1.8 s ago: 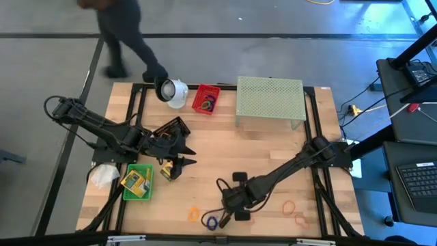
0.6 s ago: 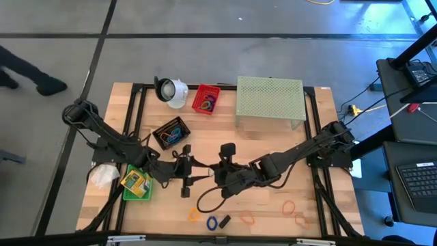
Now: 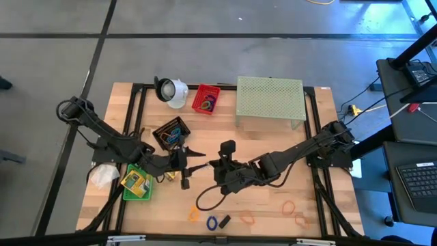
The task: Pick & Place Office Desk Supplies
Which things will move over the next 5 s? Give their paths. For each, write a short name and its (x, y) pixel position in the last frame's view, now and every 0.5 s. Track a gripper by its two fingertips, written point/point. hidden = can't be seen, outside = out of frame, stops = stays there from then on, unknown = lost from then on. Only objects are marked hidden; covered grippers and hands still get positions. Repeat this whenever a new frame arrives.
thin blue rubber band: (208, 166) (206, 165) (207, 163) (198, 148) hidden hidden hidden hidden hidden hidden (171, 136)
thin orange rubber band: (247, 218) (247, 218) (247, 218) (247, 218) (247, 218) hidden hidden hidden hidden hidden (212, 164)
robot's left gripper: (206, 156)/(207, 164) (207, 158)/(208, 166) (207, 163)/(207, 163) (194, 144)/(194, 144) (171, 134)/(171, 135) (169, 138)/(170, 139) (169, 133)/(172, 139) (174, 130)/(177, 136) (175, 131)/(177, 137) (184, 137)/(186, 143) (206, 152)/(207, 160)
robot's right gripper: (210, 162)/(210, 162) (208, 160)/(208, 160) (207, 167)/(207, 164) (223, 179)/(222, 166) (241, 198)/(242, 188) (248, 215)/(250, 205) (246, 218)/(247, 207) (246, 218)/(245, 208) (245, 213)/(245, 211) (241, 191)/(241, 191) (220, 160)/(220, 160)

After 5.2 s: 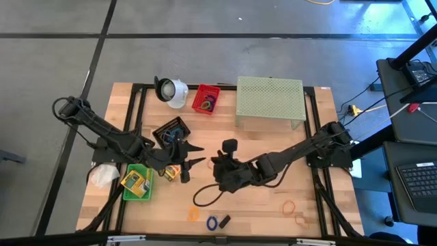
robot's left gripper: (204, 150)/(206, 158) (206, 151)/(209, 163) (209, 149)/(211, 154) (210, 158)/(210, 158) (188, 138)/(188, 138) (171, 127)/(171, 127) (166, 129)/(168, 131) (167, 121)/(172, 126) (172, 122)/(176, 128) (176, 125)/(180, 130) (179, 130)/(183, 135)
robot's right gripper: (212, 158)/(212, 158) (210, 152)/(210, 152) (209, 153)/(209, 153) (211, 159)/(211, 154) (232, 158)/(233, 144) (266, 176)/(270, 165) (287, 200)/(292, 190) (290, 205)/(293, 194) (290, 206)/(291, 196) (288, 203)/(289, 197) (289, 199)/(289, 199)

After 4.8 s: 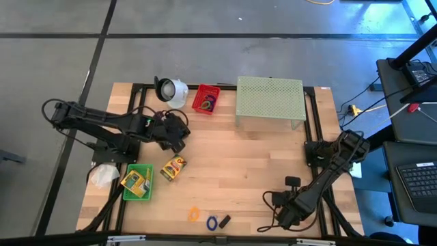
thin orange rubber band: hidden hidden (228, 172) (224, 163) (221, 161) (221, 159) hidden hidden hidden hidden hidden
robot's left gripper: (179, 128)/(183, 133) (187, 136)/(190, 142) (202, 162)/(203, 172) (214, 162)/(217, 173) (220, 153)/(223, 164) (221, 158)/(221, 158) (217, 156)/(217, 156) (187, 135)/(187, 135) (169, 133)/(169, 133) (167, 133)/(169, 136) (170, 129)/(174, 135)
robot's right gripper: (289, 199)/(289, 199) (279, 192)/(279, 191) (241, 175)/(241, 174) (225, 158)/(225, 157) (223, 156)/(223, 155) (223, 156)/(223, 156) (223, 164)/(224, 155) (237, 176)/(238, 163) (265, 203)/(269, 193) (287, 221)/(294, 212) (303, 228)/(311, 219)

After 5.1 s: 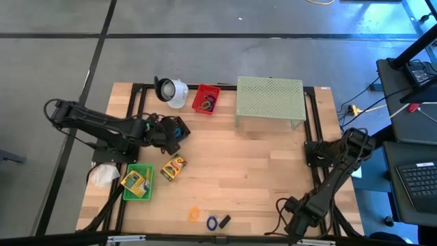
thin orange rubber band: hidden hidden hidden hidden hidden (226, 177) (216, 169) (216, 167) (216, 164) hidden hidden
robot's left gripper: (172, 128)/(176, 134) (175, 127)/(179, 133) (175, 127)/(179, 133) (176, 128)/(179, 133) (189, 141)/(191, 148) (200, 161)/(201, 170) (216, 164)/(217, 176) (218, 161)/(220, 166) (219, 167)/(219, 167) (207, 153)/(207, 154) (177, 134)/(177, 134)
robot's right gripper: (303, 228)/(311, 219) (297, 223)/(303, 213) (299, 221)/(300, 219) (298, 222)/(299, 222) (261, 200)/(261, 199) (221, 171)/(221, 171) (216, 166)/(216, 166) (216, 168)/(215, 167) (216, 166)/(216, 161) (221, 169)/(222, 156) (223, 168)/(224, 157)

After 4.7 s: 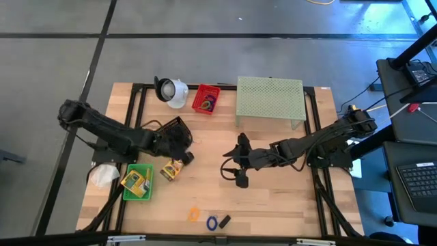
yellow crayon box: (173, 167) (173, 167) (173, 167) (173, 167) (173, 167) hidden hidden hidden (192, 165) (195, 167) (198, 166)
robot's left gripper: (194, 142)/(194, 142) (174, 132)/(174, 132) (170, 129)/(170, 129) (167, 132)/(170, 135) (173, 145)/(177, 150) (169, 163)/(172, 169) (172, 167)/(175, 173) (188, 167)/(190, 173) (199, 161)/(200, 168) (183, 166)/(184, 176) (187, 165)/(187, 174)
robot's right gripper: (222, 169)/(223, 156) (223, 168)/(224, 157) (223, 168)/(224, 157) (223, 168)/(224, 157) (224, 168)/(225, 157) (224, 169)/(225, 158) (223, 178)/(225, 168) (223, 178)/(225, 168) (223, 177)/(225, 167) (215, 172)/(217, 163) (213, 164)/(215, 155)

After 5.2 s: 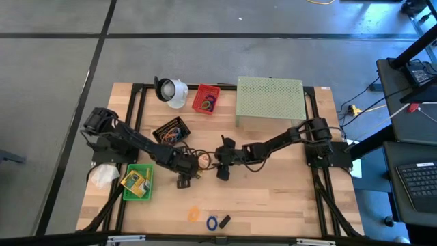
yellow crayon box: (200, 166) (202, 166) (204, 167) (200, 166) (188, 164) (139, 174) (136, 184) (139, 182) stops
robot's left gripper: (191, 164)/(191, 174) (198, 162)/(200, 171) (196, 168)/(196, 169) (194, 167)/(194, 167) (180, 166)/(180, 166) (132, 173)/(132, 173) (121, 177)/(121, 178) (121, 177)/(122, 179) (137, 176)/(140, 182) (188, 195)/(189, 203) (197, 204)/(196, 211)
robot's right gripper: (212, 165)/(214, 156) (212, 167)/(214, 158) (212, 167)/(214, 158) (218, 166)/(219, 156) (221, 167)/(223, 157) (223, 173)/(224, 163) (223, 174)/(224, 163) (223, 174)/(224, 163) (224, 177)/(224, 166) (227, 187)/(227, 176) (229, 192)/(229, 181)

